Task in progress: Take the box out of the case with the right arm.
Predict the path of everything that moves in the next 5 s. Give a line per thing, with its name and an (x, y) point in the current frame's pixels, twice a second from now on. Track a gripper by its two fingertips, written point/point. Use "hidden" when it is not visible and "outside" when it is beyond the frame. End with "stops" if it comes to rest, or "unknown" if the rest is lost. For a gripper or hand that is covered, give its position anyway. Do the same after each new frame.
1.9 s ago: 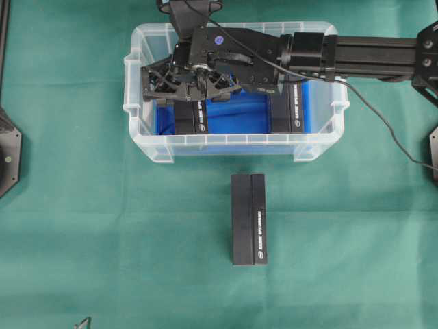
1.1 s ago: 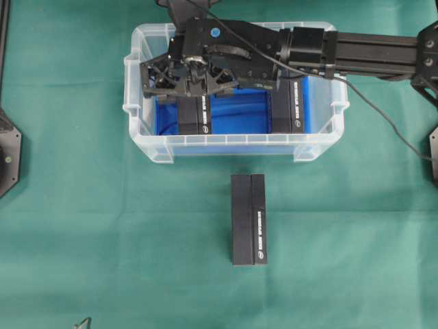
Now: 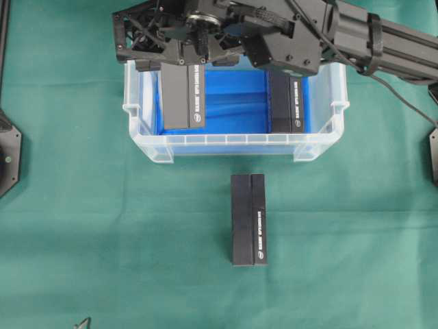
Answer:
black box: (182, 70) (183, 70) (184, 69) (184, 69) (184, 69) (184, 69) (183, 69) (182, 99) (185, 170) (189, 210) (191, 221)
robot's right gripper: (155, 50)/(200, 53) (156, 50)/(201, 53) (156, 51)/(201, 53) (156, 49)/(202, 51) (156, 48)/(202, 51) (156, 48)/(202, 51) (156, 48)/(201, 51) (152, 70)/(198, 73) (159, 146)/(206, 149) (165, 202)/(213, 203) (165, 202)/(213, 203)

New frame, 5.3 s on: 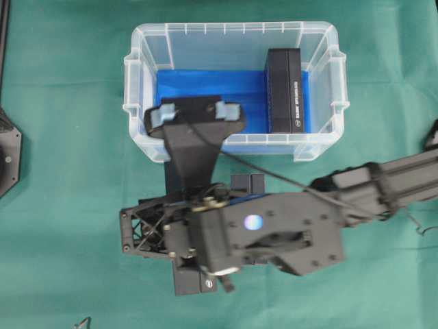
black box: (192, 226) (193, 234) (194, 237) (197, 236) (196, 229) (194, 224) stops
robot's right gripper: (165, 213)/(212, 213) (169, 222)/(209, 223) (176, 229)/(212, 230) (181, 224)/(216, 226) (180, 219)/(215, 221) (173, 219)/(219, 221) (170, 211)/(218, 214) (173, 199)/(225, 203) (196, 196)/(248, 200) (283, 197)/(338, 200) (384, 196)/outside

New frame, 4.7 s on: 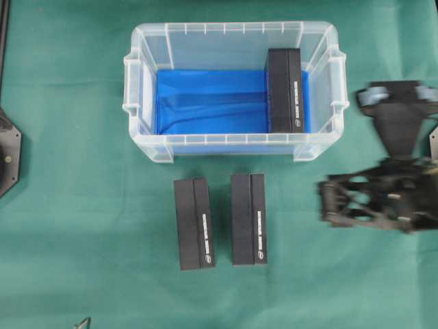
robot's right gripper: (325, 197)/(380, 200) (388, 192)/outside (383, 165)/(437, 167) (380, 79)/(432, 79) (378, 68)/(429, 69) (378, 68)/(429, 69) (378, 68)/(429, 69) (326, 69)/(376, 68) (268, 70)/(318, 67) stops

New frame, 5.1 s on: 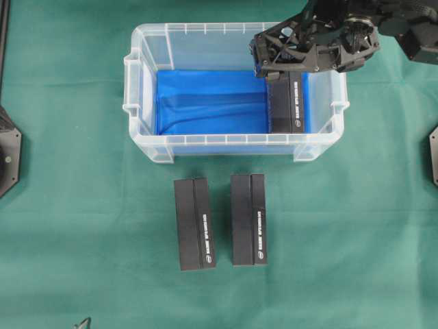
black box: (284, 90) (284, 90) (284, 90) (284, 91) (285, 91) (285, 91) (284, 90) (285, 88) (298, 72) (307, 64) (309, 63)
robot's right gripper: (268, 70)/(319, 67) (268, 70)/(318, 68) (269, 71)/(319, 68) (267, 86)/(314, 85) (260, 97)/(304, 95) (268, 98)/(300, 96) (268, 97)/(300, 96) (268, 90)/(301, 88) (280, 57)/(318, 56) (288, 43)/(331, 41) (288, 43)/(331, 41)

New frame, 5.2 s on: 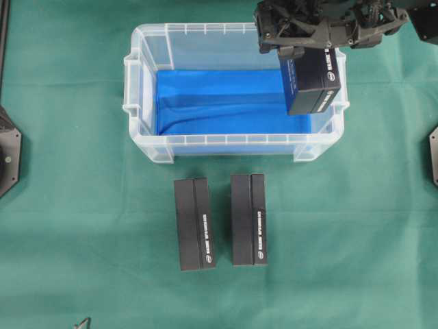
black box: (309, 62) (309, 62) (309, 62) (311, 97) (316, 145) (325, 203) (322, 215) (312, 222) (310, 224) (307, 225) (305, 230)
robot's right gripper: (288, 42)/(331, 40) (288, 41)/(331, 39) (288, 41)/(331, 39) (285, 57)/(328, 55) (294, 140)/(339, 137) (313, 209)/(359, 207) (309, 211)/(352, 211) (300, 222)/(335, 224) (298, 219)/(332, 222) (293, 220)/(335, 223) (291, 218)/(337, 222)

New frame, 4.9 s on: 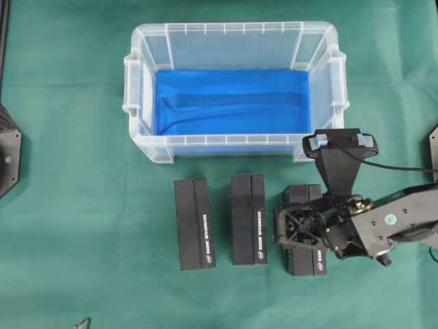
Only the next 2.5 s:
robot's right gripper: (292, 218)/(339, 221) (304, 205)/(358, 207) (307, 193)/(363, 195) (356, 187)/(411, 189) (381, 181)/(437, 184) (384, 104)/outside

